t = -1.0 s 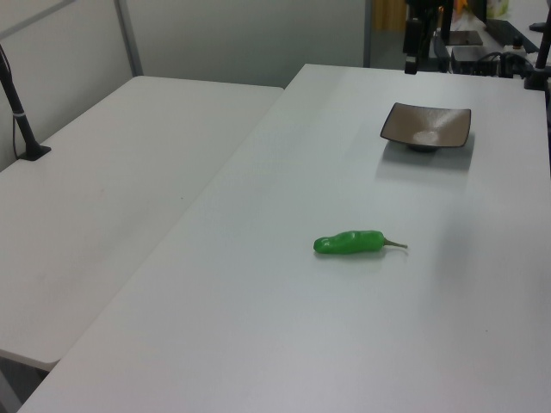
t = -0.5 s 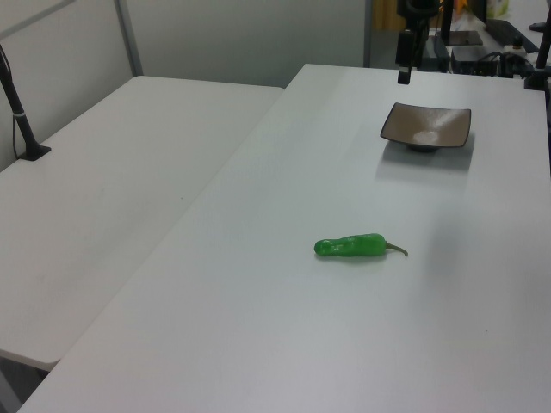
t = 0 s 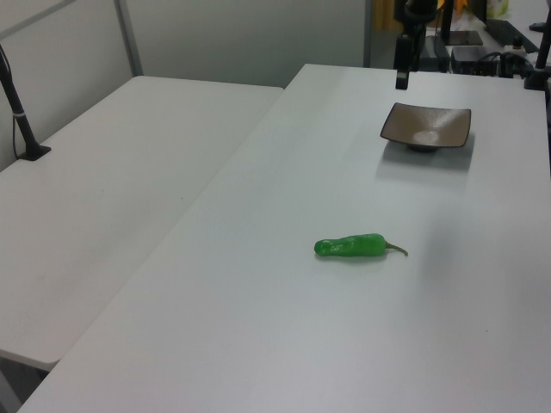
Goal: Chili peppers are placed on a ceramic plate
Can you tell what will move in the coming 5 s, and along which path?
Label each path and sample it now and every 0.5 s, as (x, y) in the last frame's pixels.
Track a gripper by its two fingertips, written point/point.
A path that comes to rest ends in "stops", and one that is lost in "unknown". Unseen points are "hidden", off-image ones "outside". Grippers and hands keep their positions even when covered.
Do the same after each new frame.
green chili pepper: (355, 246) (355, 246) (355, 246) (355, 246) (355, 246) (355, 246) (355, 245) (355, 244) (352, 209) (372, 141) (387, 97)
gripper: (411, 73)/(401, 90) (385, 116)/(380, 136) (360, 159)/(354, 180) (355, 191)/(350, 215) (361, 212)/(358, 238) (358, 229)/(355, 255) (359, 236)/(358, 258) (359, 244)/(358, 255) (356, 214)/(354, 225) (376, 142)/(374, 152) (391, 100)/(390, 107)

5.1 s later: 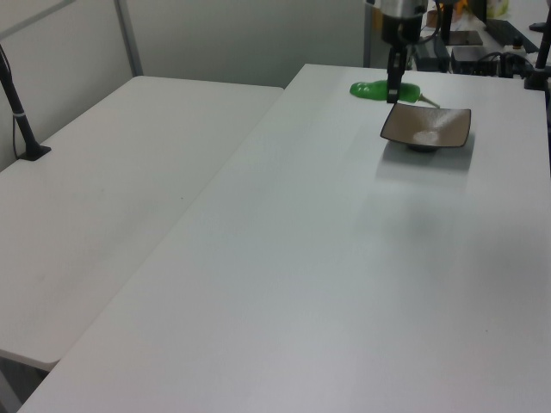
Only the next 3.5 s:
green chili pepper: (389, 91) (407, 80) (409, 95) (414, 111) (416, 122) (418, 127) stops
gripper: (393, 96)/(392, 104) (413, 82)/(411, 89) (414, 98)/(411, 104) (419, 114)/(416, 120) (422, 124)/(419, 130) (423, 128)/(420, 135) (425, 116)/(417, 130) (431, 55)/(420, 68)

